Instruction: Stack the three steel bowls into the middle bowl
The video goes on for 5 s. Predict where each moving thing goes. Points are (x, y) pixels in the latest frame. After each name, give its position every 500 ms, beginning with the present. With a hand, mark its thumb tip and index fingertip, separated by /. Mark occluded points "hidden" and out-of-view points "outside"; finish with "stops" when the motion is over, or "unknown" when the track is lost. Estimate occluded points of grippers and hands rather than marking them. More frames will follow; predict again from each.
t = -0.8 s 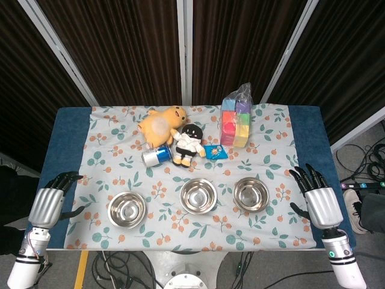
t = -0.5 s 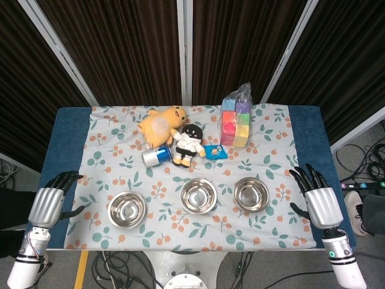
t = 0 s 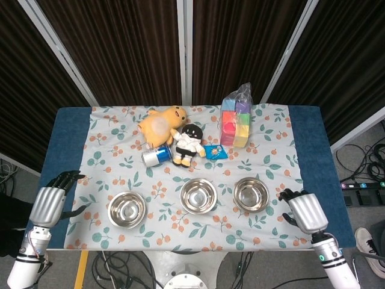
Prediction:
steel bowl: (251, 194) (251, 194) (251, 194) (251, 194) (252, 196) (229, 196) (208, 195) (200, 195) stops
left robot hand: (86, 206)/(85, 176) (84, 206)/(83, 176) (82, 206)/(82, 176) (81, 205)/(80, 175) (82, 205)/(81, 175) (76, 204)/(74, 173) (71, 203)/(68, 171) (69, 202)/(65, 171) (78, 205)/(78, 174) (104, 229)/(116, 206) (110, 234)/(124, 214)
right robot hand: (283, 214)/(279, 199) (269, 214)/(264, 198) (256, 212)/(250, 197) (251, 210)/(247, 198) (250, 209)/(243, 198) (228, 209)/(220, 198) (208, 207)/(199, 197) (204, 207)/(197, 194) (213, 204)/(201, 186) (228, 188)/(220, 167) (233, 188)/(225, 168)

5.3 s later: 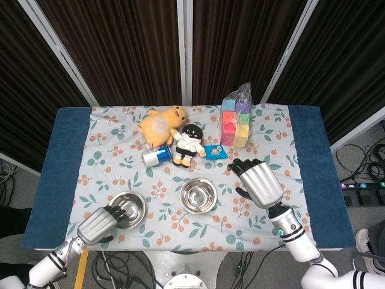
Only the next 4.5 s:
steel bowl: (127, 210) (127, 210) (129, 210) (136, 212) (136, 209) (167, 198) (192, 198) (197, 196) stops
left robot hand: (114, 237)/(128, 218) (118, 229)/(131, 215) (124, 226)/(134, 217) (130, 225)/(136, 217) (131, 222)/(138, 214) (162, 212)/(168, 203) (187, 210)/(194, 201) (188, 206)/(197, 196) (154, 198)/(164, 183) (99, 195)/(103, 171)
right robot hand: (236, 188)/(228, 168) (239, 186)/(232, 166) (242, 185)/(235, 165) (245, 185)/(238, 165) (247, 184)/(240, 163) (250, 176)/(245, 155) (259, 174)/(256, 151) (263, 172)/(261, 149) (268, 180)/(265, 158) (276, 197)/(272, 176)

